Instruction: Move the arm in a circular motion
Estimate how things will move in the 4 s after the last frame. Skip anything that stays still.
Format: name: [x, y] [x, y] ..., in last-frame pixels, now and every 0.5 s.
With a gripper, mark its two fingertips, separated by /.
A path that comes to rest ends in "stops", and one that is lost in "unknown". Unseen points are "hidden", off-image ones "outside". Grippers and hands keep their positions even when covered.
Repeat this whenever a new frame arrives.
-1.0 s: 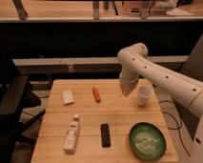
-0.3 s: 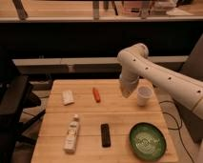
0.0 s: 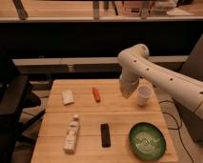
robot's right gripper: [126, 97]/[124, 96] [124, 98]/[122, 97] [123, 99]/[121, 98] [122, 100]/[120, 99] [120, 100]/[118, 99] [118, 99]/[116, 98] [117, 98]/[115, 98] [119, 97]/[117, 96] [119, 97]/[117, 96]

